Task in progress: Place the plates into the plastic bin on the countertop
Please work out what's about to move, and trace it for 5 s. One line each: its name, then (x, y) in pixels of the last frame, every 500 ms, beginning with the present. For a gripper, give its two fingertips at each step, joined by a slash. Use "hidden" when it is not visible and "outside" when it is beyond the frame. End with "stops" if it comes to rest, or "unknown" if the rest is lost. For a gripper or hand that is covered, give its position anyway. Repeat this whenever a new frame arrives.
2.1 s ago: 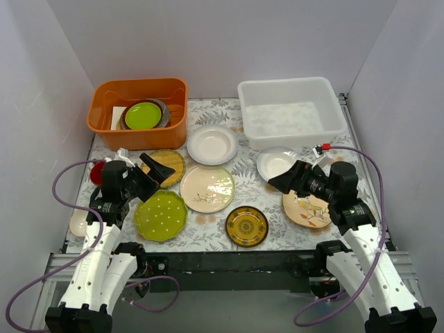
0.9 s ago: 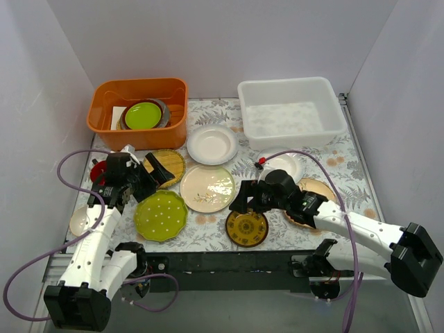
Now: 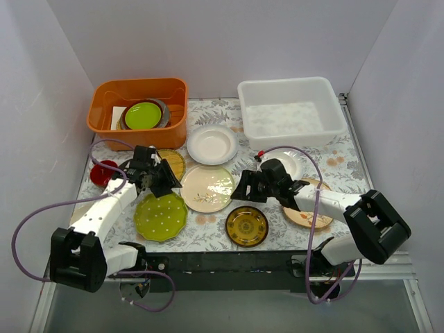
small yellow patterned plate: (247, 226) (247, 226) (247, 226) (247, 226) (247, 227) (248, 227) (248, 228) (247, 223) (245, 216) (242, 214) (241, 213)
cream and green sprig plate: (207, 188) (207, 188) (207, 188) (206, 189) (208, 189) (211, 189) (215, 189) (220, 191) stops
robot's left gripper: (173, 191)/(181, 186) (185, 188)/(191, 184) (187, 184)/(193, 181) (185, 183)/(191, 180) (183, 192)/(190, 189) (187, 192)/(188, 192) (192, 201)/(193, 200) (196, 201)/(197, 201) (207, 200)/(208, 200) (210, 199)/(211, 198) (213, 205)/(220, 202)
robot's right gripper: (231, 196)/(244, 198) (231, 196)/(239, 197) (229, 194)/(234, 196) (231, 193)/(231, 193) (241, 196)/(241, 196) (237, 183)/(237, 183) (240, 181)/(240, 181) (246, 186)/(247, 186) (242, 184)/(250, 186) (244, 188)/(251, 190) (253, 204)/(262, 205)

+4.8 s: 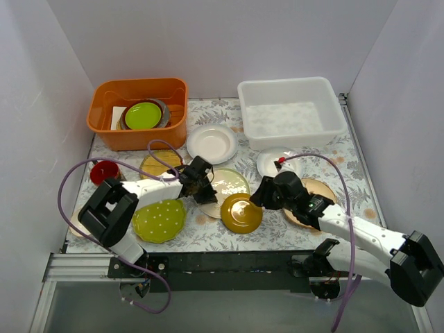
small yellow patterned plate: (241, 213) (241, 213) (242, 213) (243, 213) (248, 207) (261, 202) (265, 200) (267, 198) (263, 198) (260, 185) (261, 167)
robot's left gripper: (215, 202)/(216, 201) (211, 209)/(224, 202) (219, 212)/(230, 206) (223, 213)/(230, 209) (233, 206)/(240, 204) (252, 208)/(258, 207) (262, 211)/(268, 210) (269, 206)/(271, 206) (265, 206)/(267, 205) (262, 193)/(264, 193) (260, 163)/(261, 161)
robot's right gripper: (251, 198)/(259, 199) (257, 219)/(265, 220) (255, 222)/(262, 223) (253, 221)/(261, 223) (253, 220)/(261, 221) (256, 219)/(268, 218) (261, 220)/(274, 219) (263, 221)/(277, 219) (263, 216)/(277, 215) (264, 192)/(280, 188) (270, 188)/(287, 184)

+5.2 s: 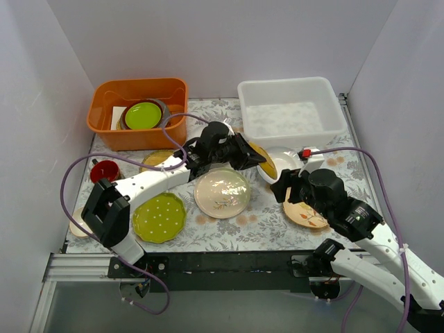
small yellow patterned plate: (262, 160) (267, 157) (271, 153) (270, 154) (269, 155) (267, 155) (258, 149) (235, 159) (237, 156) (243, 153) (245, 155)
robot's left gripper: (264, 161)/(265, 160) (268, 163)/(269, 161) (269, 158)/(270, 157) (266, 162)/(267, 161) (268, 165)/(268, 163) (270, 166)/(271, 165) (264, 160)/(266, 159) (238, 163)/(240, 162) (240, 155)/(241, 153) (244, 151)/(245, 149) (249, 156)/(250, 154)
robot's right gripper: (271, 185)/(288, 181) (271, 177)/(288, 174) (272, 175)/(288, 172) (272, 175)/(289, 171) (276, 174)/(284, 172) (281, 175)/(286, 174) (269, 168)/(291, 162) (244, 157)/(265, 144) (244, 164)/(262, 150) (242, 175)/(260, 161) (251, 167)/(265, 160)

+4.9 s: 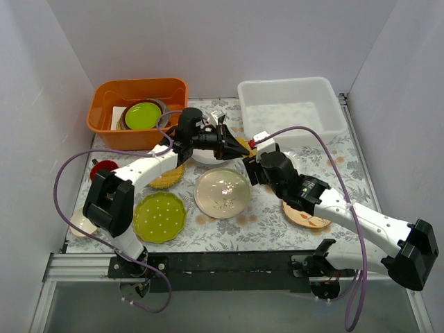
small yellow patterned plate: (246, 154) (245, 159) (246, 157) (256, 143) (259, 125) (268, 112) (272, 98) (271, 105) (271, 111) (275, 117) (278, 121)
robot's left gripper: (248, 155)/(249, 153) (250, 154)/(251, 152) (244, 164)/(251, 146) (218, 154)/(237, 138) (183, 189)/(208, 181) (178, 205)/(204, 198) (177, 212)/(203, 204) (176, 217)/(202, 209) (177, 218)/(203, 210) (176, 221)/(201, 213) (176, 222)/(201, 212)
robot's right gripper: (250, 167)/(266, 159) (258, 165)/(258, 165) (260, 164)/(261, 163) (266, 155)/(266, 155) (270, 133)/(270, 133) (276, 124)/(276, 124) (280, 109)/(280, 109) (279, 119)/(279, 119) (279, 120)/(279, 120) (282, 125)/(282, 125) (284, 126)/(289, 130)

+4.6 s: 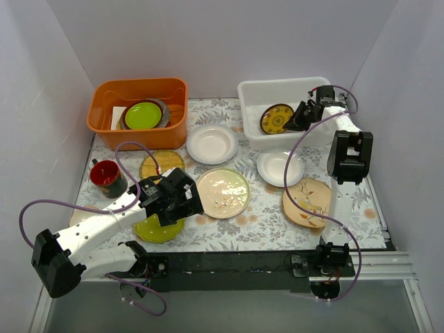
robot's left gripper: (176, 222)/(201, 212) (176, 222)/(201, 212) (174, 222)/(199, 212) (175, 219)/(200, 208) (177, 219)/(202, 209) (181, 215)/(206, 206) (188, 199)/(206, 191) (198, 196)/(199, 196) (198, 202)/(199, 202) (201, 203)/(201, 202) (203, 203)/(204, 202)
robot's right gripper: (284, 127)/(285, 128) (281, 124)/(291, 132) (286, 122)/(302, 131) (296, 96)/(313, 104) (286, 120)/(304, 124) (261, 170)/(277, 170) (252, 193)/(265, 194) (246, 196)/(261, 198) (246, 195)/(257, 196) (243, 194)/(250, 195) (246, 191)/(246, 191)

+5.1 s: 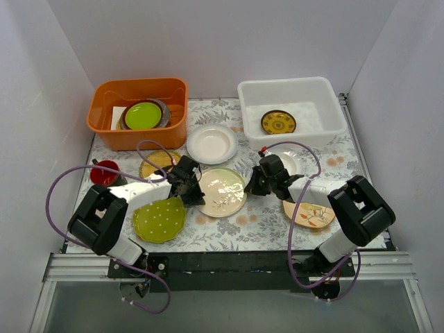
cream and green sprig plate: (220, 191) (226, 196) (230, 200) (232, 199) (234, 199) (234, 199) (234, 199) (234, 201) (235, 201) (238, 198) (238, 197)
robot's left gripper: (202, 203)/(203, 203) (189, 204)/(204, 197) (193, 209)/(206, 204) (197, 205)/(209, 200) (210, 204)/(211, 204) (208, 205)/(209, 205) (203, 209)/(204, 209) (204, 211)/(205, 211) (207, 210)/(208, 210) (211, 209)/(212, 209) (212, 209)/(213, 208)
robot's right gripper: (246, 190)/(246, 190) (253, 195)/(253, 195) (257, 191)/(257, 191) (258, 189)/(258, 189) (260, 189)/(260, 189) (260, 189)/(260, 189) (260, 188)/(260, 188) (260, 188)/(260, 188) (260, 189)/(260, 189) (262, 185)/(262, 185) (256, 184)/(262, 183)

